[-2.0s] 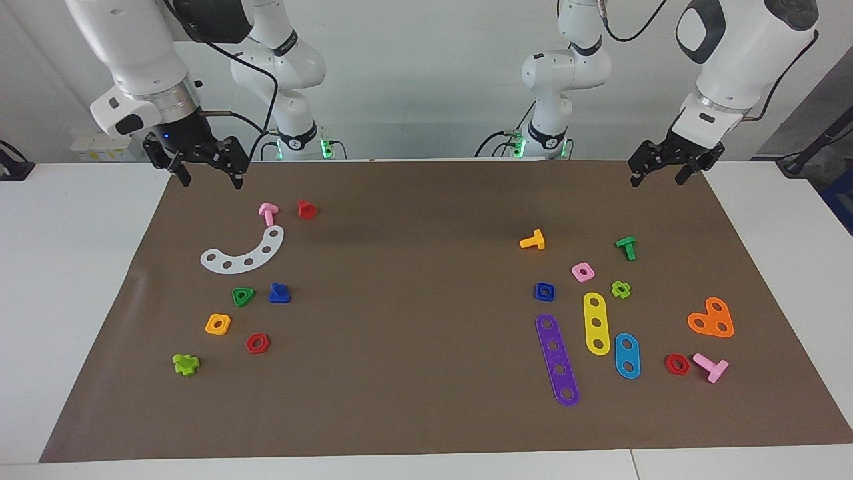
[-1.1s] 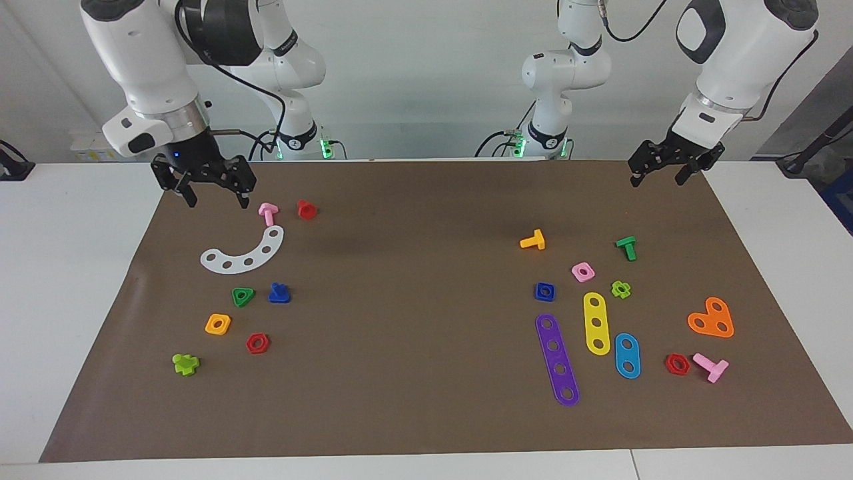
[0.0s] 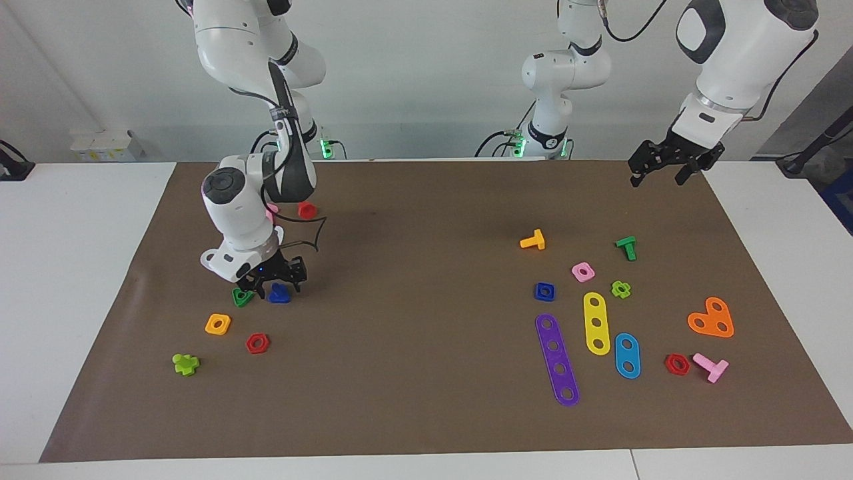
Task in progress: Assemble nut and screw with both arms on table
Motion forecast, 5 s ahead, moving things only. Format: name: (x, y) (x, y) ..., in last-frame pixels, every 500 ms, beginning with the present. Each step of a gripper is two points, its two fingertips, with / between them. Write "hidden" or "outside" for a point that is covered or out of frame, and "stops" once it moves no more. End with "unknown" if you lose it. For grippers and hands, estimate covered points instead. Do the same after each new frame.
blue triangular-head screw: (279, 293) (279, 293) (279, 293) (279, 293) (277, 295) (294, 288) (412, 281) (436, 291) stops
robot's right gripper: (263, 296)/(296, 290) (271, 295)/(289, 291) (273, 293)/(288, 290) (271, 294)/(286, 291) (272, 294)/(279, 293) (288, 286)/(297, 285) (407, 280)/(416, 280) (438, 290)/(446, 290) (435, 295)/(443, 295) (418, 288)/(449, 289) (307, 257)/(352, 265)

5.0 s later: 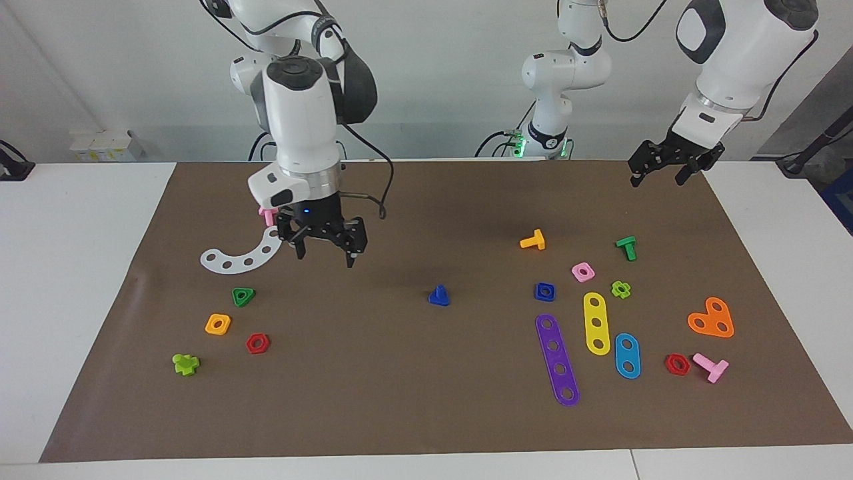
robot's left gripper: (638, 183)/(679, 180) (638, 183)/(679, 180) (637, 183)/(678, 180) (624, 184)/(667, 184) (604, 205)/(647, 207) (562, 256)/(603, 262) (540, 277)/(577, 284) (530, 286)/(563, 292) (530, 285)/(559, 291) stops
robot's right gripper: (304, 256)/(349, 264) (218, 210)/(265, 219) (171, 167)/(220, 174) (171, 174)/(219, 180) (164, 173)/(212, 180) (161, 174)/(209, 181) (166, 174)/(214, 181) (173, 172)/(221, 178) stops

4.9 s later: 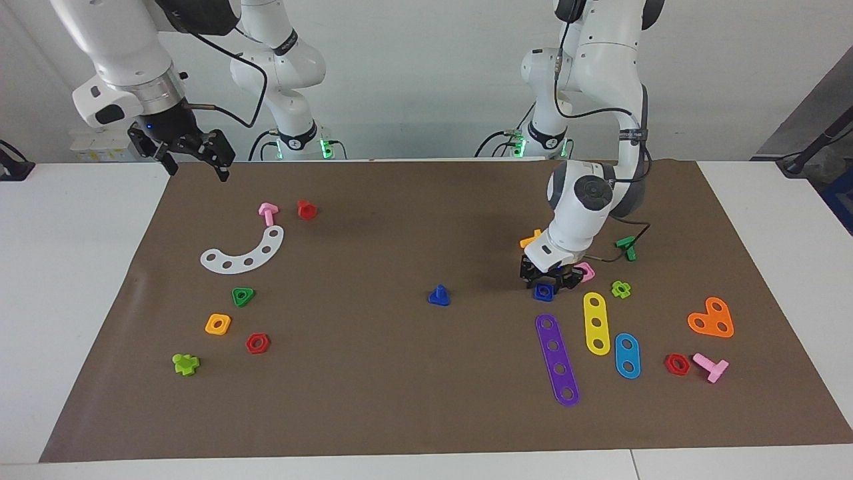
blue square nut: (542, 292) (541, 292) (538, 292) (490, 282) (453, 278) (441, 281) (441, 282) stops
robot's left gripper: (529, 286)/(553, 292) (534, 288)/(551, 292) (532, 288)/(550, 292) (483, 279)/(501, 281) (442, 273)/(461, 275) (430, 278)/(449, 280) (431, 279)/(450, 281) stops

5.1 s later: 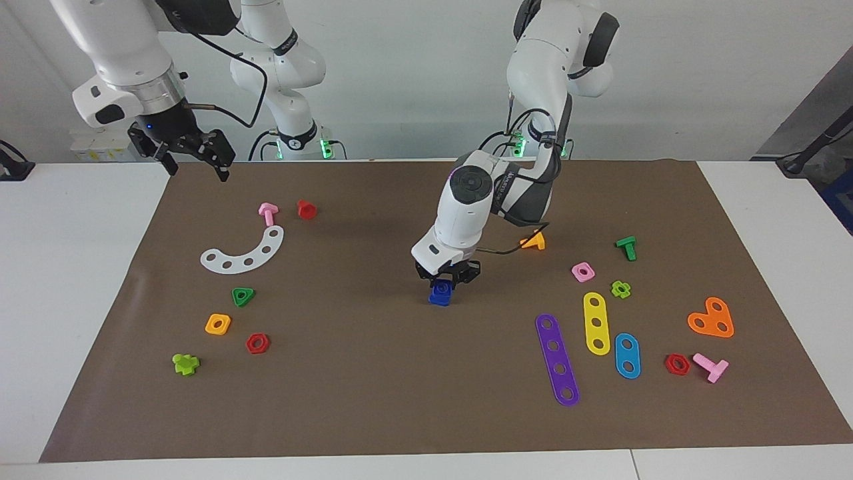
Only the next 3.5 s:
robot's left gripper: (432, 285)/(451, 287) (433, 284)/(452, 285) (429, 284)/(455, 287) (437, 287)/(468, 289) (564, 285)/(598, 284) (643, 252)/(678, 250) (652, 205)/(699, 202) (654, 196)/(701, 193)

